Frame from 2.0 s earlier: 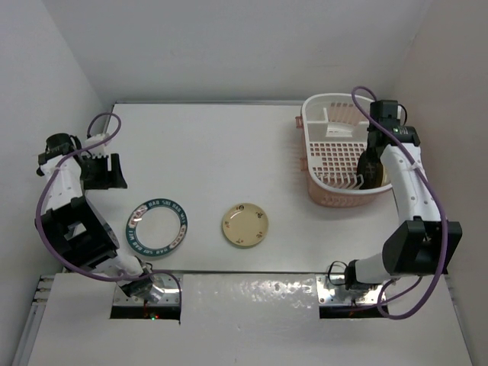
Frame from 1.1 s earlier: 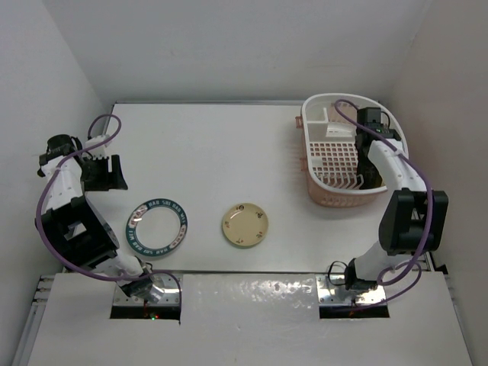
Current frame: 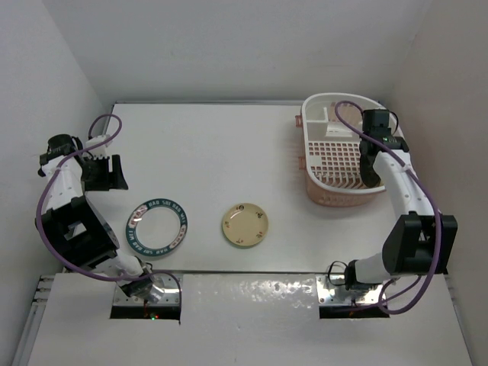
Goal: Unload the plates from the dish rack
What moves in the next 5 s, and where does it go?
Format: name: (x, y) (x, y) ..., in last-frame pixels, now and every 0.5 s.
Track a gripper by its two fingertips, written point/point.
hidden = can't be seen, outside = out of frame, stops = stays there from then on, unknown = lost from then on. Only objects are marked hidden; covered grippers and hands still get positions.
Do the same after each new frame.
black plate: (370, 166) (369, 154) (340, 144) (252, 202) (244, 218) (246, 223) stops
robot's right gripper: (384, 160)/(385, 160) (385, 150)/(385, 150) (366, 121)/(367, 121) (256, 190)/(256, 189) (257, 210)/(258, 210) (255, 216)/(265, 211) (254, 215)/(264, 208) (256, 216)/(265, 208) (253, 220)/(262, 213) (242, 181)/(258, 169) (357, 145)/(385, 147)

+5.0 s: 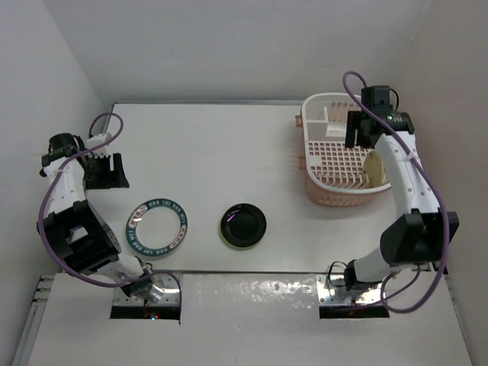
beige patterned plate: (374, 169) (374, 169) (374, 169) (374, 163) (347, 135) (273, 169) (242, 221) (242, 224) stops
robot's left gripper: (111, 186)/(129, 185) (112, 186)/(130, 185) (112, 187)/(130, 185) (112, 187)/(130, 186) (113, 186)/(130, 185) (115, 185)/(132, 184) (114, 185)/(132, 184) (114, 185)/(131, 184) (113, 186)/(131, 184) (99, 177)/(119, 176) (83, 171)/(105, 167)
robot's right gripper: (357, 146)/(385, 147) (373, 168)/(384, 168) (381, 166)/(383, 165) (389, 159)/(390, 159) (368, 122)/(370, 121) (256, 190)/(257, 189) (252, 212)/(253, 212) (253, 218)/(265, 210) (250, 216)/(263, 207) (296, 132)/(325, 130) (381, 147)/(414, 159)

